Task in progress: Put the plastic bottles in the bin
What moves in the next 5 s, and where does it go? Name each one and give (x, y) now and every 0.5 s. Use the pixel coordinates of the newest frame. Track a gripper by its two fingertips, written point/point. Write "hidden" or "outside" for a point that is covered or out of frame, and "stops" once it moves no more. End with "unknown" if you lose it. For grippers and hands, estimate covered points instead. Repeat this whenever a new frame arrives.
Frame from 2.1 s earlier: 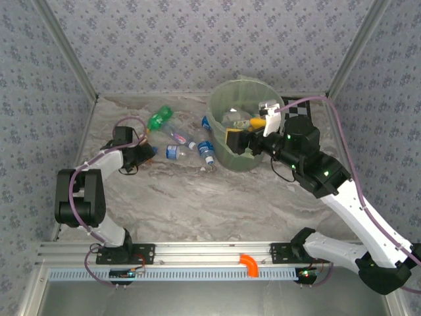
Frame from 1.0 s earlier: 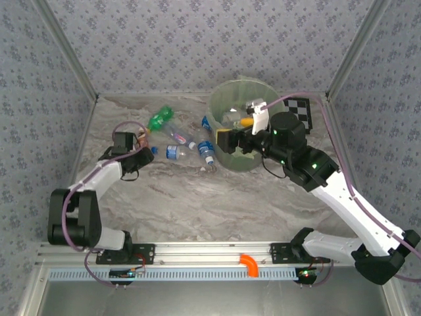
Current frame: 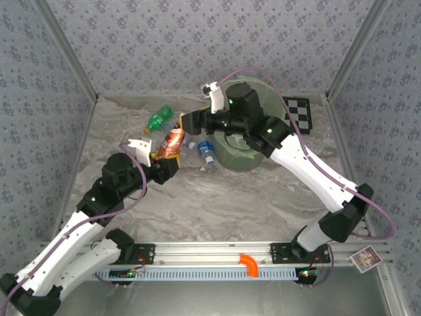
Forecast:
brown-orange labelled bottle: (172, 140) (175, 142) (215, 122) (235, 109) (226, 110) (228, 107) (235, 101) (232, 97) (234, 101) (258, 112) (263, 116)
robot's left gripper: (166, 153)/(177, 156) (167, 154)/(178, 159) (164, 151)/(184, 157) (158, 152)/(178, 156) (149, 158)/(170, 162) (149, 160)/(171, 164) (150, 160)/(171, 164) (148, 160)/(169, 164) (148, 160)/(170, 163) (151, 160)/(173, 163) (156, 160)/(178, 161)
robot's right gripper: (181, 119)/(195, 114) (175, 121)/(181, 120) (223, 99)/(229, 99) (256, 79)/(264, 79) (221, 91)/(228, 89) (224, 91)/(232, 90) (242, 74)/(250, 74) (239, 74)/(246, 75) (236, 84)/(248, 85) (239, 81)/(263, 84) (241, 90)/(266, 91)

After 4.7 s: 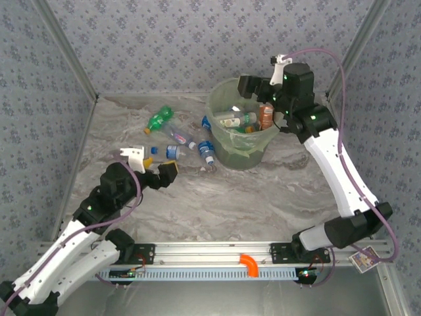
clear bottle with blue label and blue cap: (172, 153) (172, 153) (172, 153) (171, 153) (170, 153) (168, 154) (166, 155) (168, 152) (170, 149) (173, 146) (177, 144)
robot's left gripper: (153, 159)/(174, 162) (152, 160)/(175, 158) (147, 160)/(162, 147) (161, 156)/(172, 143) (162, 158)/(172, 145) (165, 159)/(174, 147) (167, 160)/(175, 151) (162, 147)/(171, 142) (165, 145)/(176, 147) (169, 152)/(180, 155) (169, 152)/(180, 156)
robot's right gripper: (243, 79)/(268, 81) (239, 96)/(264, 96) (236, 118)/(261, 112) (248, 124)/(274, 119) (250, 126)/(276, 121) (249, 126)/(276, 121) (248, 127)/(275, 121) (226, 128)/(250, 121) (194, 116)/(206, 112) (168, 130)/(180, 126) (167, 133)/(173, 131)

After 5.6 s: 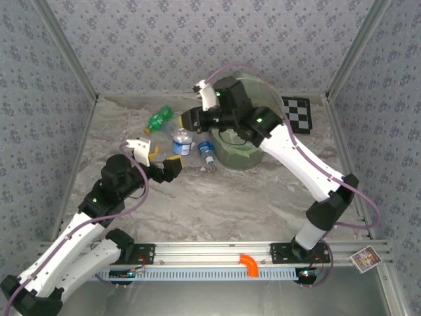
clear bottle with blue label and blue cap: (183, 141) (237, 111) (243, 120) (246, 126) (249, 129) stops
robot's left gripper: (158, 148)/(179, 155) (153, 147)/(175, 153) (152, 148)/(174, 153) (149, 148)/(172, 151) (146, 151)/(170, 152) (143, 154)/(165, 147) (143, 130)/(160, 123) (144, 117)/(163, 114) (147, 120)/(164, 120) (151, 124)/(163, 123) (148, 123)/(157, 122)
robot's right gripper: (182, 119)/(187, 118) (248, 85)/(254, 85) (257, 94)/(263, 94) (244, 111)/(251, 112) (244, 104)/(267, 106) (248, 109)/(272, 108) (239, 129)/(261, 123) (240, 134)/(262, 125) (236, 133)/(259, 125) (234, 134)/(257, 125) (230, 137)/(252, 127)

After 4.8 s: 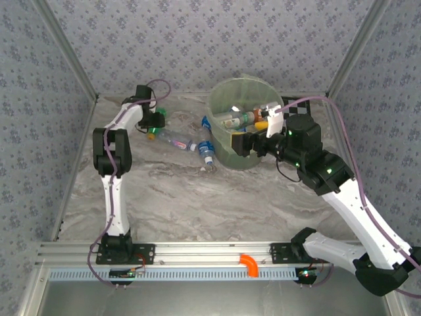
green bottle with yellow cap: (157, 122) (151, 101) (182, 126) (183, 131) (188, 133) (206, 121) (230, 106) (252, 91) hidden hidden (243, 98)
robot's left gripper: (150, 126)/(160, 125) (146, 106)/(156, 104) (176, 128)/(186, 129) (181, 140)/(191, 146) (180, 141)/(190, 147) (177, 140)/(194, 149) (169, 138)/(190, 148) (167, 142)/(188, 151) (163, 146)/(185, 154) (159, 146)/(182, 154) (155, 148)/(180, 151)
robot's right gripper: (233, 134)/(255, 126) (222, 140)/(243, 129) (210, 133)/(230, 126) (183, 133)/(200, 127) (176, 139)/(189, 134) (187, 129)/(199, 125) (238, 95)/(252, 95) (246, 86)/(262, 84) (242, 90)/(256, 82) (223, 98)/(246, 83) (226, 92)/(254, 81)

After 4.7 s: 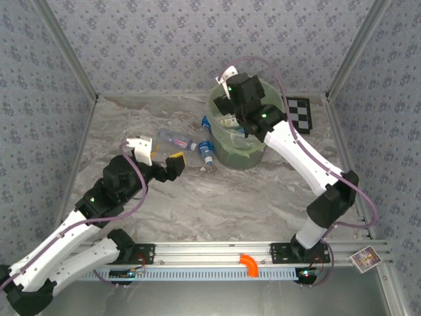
clear bottle with pink label and white cap: (176, 140) (176, 140) (176, 140) (176, 140) (176, 140) (174, 140) (172, 140) (172, 140) (172, 140) (168, 140) (167, 134)
robot's left gripper: (158, 146)/(181, 153) (149, 150)/(173, 147) (151, 160)/(169, 148) (160, 160)/(177, 145) (168, 156)/(183, 142) (174, 148)/(188, 135) (166, 154)/(180, 143) (168, 153)/(180, 144) (170, 152)/(180, 146) (167, 154)/(176, 148) (166, 146)/(176, 144)
robot's right gripper: (224, 96)/(249, 82) (227, 97)/(255, 86) (231, 105)/(258, 95) (223, 116)/(248, 105) (228, 116)/(252, 103) (226, 116)/(250, 104) (226, 116)/(250, 104) (225, 116)/(249, 104) (226, 115)/(249, 104) (226, 115)/(249, 104) (213, 117)/(232, 110)

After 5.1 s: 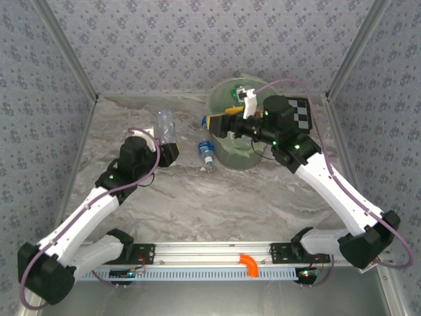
clear bottle with pink label and white cap: (167, 133) (165, 136) (166, 139) (170, 138) (222, 101) (262, 88) (259, 96) (256, 106) (254, 112) (253, 115) (253, 116)
robot's left gripper: (166, 147)/(175, 146) (164, 151)/(173, 153) (164, 154)/(173, 157) (161, 153)/(177, 159) (157, 151)/(176, 157) (156, 153)/(174, 159) (150, 159)/(168, 165) (149, 160)/(168, 165) (149, 160)/(167, 165) (149, 160)/(168, 166) (154, 161)/(173, 163)
robot's right gripper: (208, 118)/(226, 112) (172, 120)/(186, 115) (154, 132)/(166, 128) (159, 131)/(167, 128) (217, 86)/(228, 84) (250, 70)/(265, 66) (255, 78)/(267, 74) (246, 87)/(259, 84) (249, 98)/(262, 94) (244, 102)/(266, 95) (244, 95)/(272, 89)

